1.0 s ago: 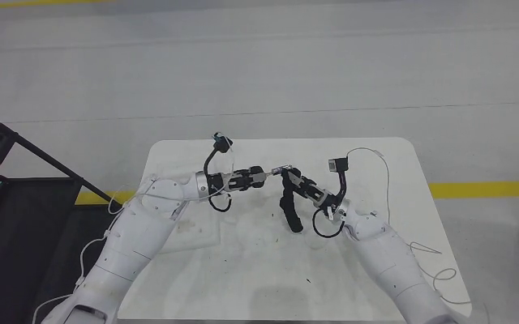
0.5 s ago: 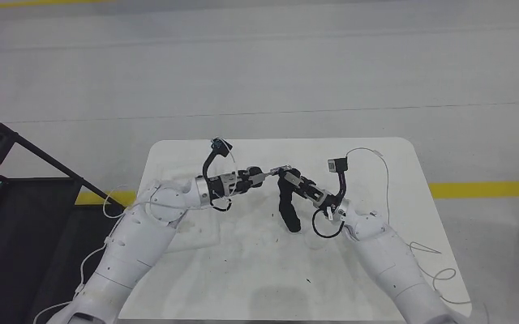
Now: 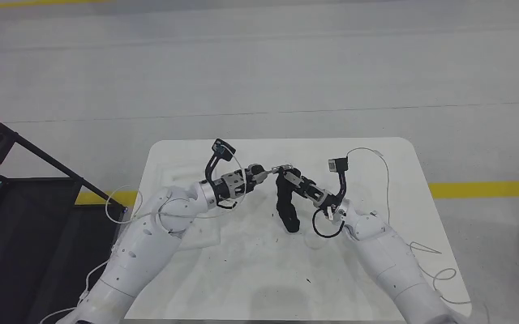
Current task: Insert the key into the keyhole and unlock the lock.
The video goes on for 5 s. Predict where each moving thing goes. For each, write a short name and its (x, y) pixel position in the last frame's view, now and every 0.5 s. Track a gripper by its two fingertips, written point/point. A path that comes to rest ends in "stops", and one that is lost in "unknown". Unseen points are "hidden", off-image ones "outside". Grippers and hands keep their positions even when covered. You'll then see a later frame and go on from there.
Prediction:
black sleeved chain lock: (286, 198) (283, 200) (283, 200) (284, 200) (284, 198) (282, 201) (280, 206) (282, 208) (284, 210) (288, 202) (292, 194)
small silver key: (266, 173) (265, 168) (265, 168) (265, 168) (266, 168) (265, 174) (263, 181) (267, 184) (270, 187) (279, 184) (288, 182)
robot's left gripper: (268, 173)/(268, 173) (267, 166)/(267, 166) (265, 163)/(266, 163) (263, 166)/(273, 177) (244, 177)/(257, 210) (259, 185)/(270, 214) (272, 192)/(279, 206) (275, 209)/(275, 210) (270, 231)/(270, 231) (264, 223)/(264, 223) (259, 195)/(266, 196)
robot's right gripper: (283, 174)/(283, 174) (283, 174)/(283, 174) (283, 174)/(283, 174) (283, 174)/(283, 174) (291, 169)/(291, 169) (281, 180)/(281, 180) (279, 183)/(279, 183) (289, 172)/(289, 172) (291, 165)/(291, 165) (310, 154)/(310, 154) (318, 156)/(318, 156)

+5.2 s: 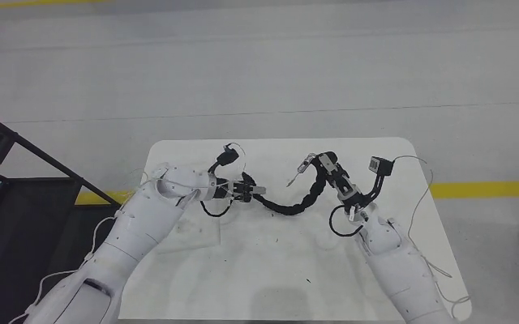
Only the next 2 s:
small silver key: (292, 181) (296, 179) (299, 177) (299, 172) (296, 164)
robot's left gripper: (252, 193)/(264, 191) (253, 211)/(272, 218) (236, 195)/(234, 195) (197, 171)/(196, 171) (208, 180)/(173, 161)
robot's right gripper: (319, 155)/(319, 155) (323, 153)/(323, 153) (329, 151)/(329, 151) (323, 153)/(323, 153) (317, 151)/(317, 151)

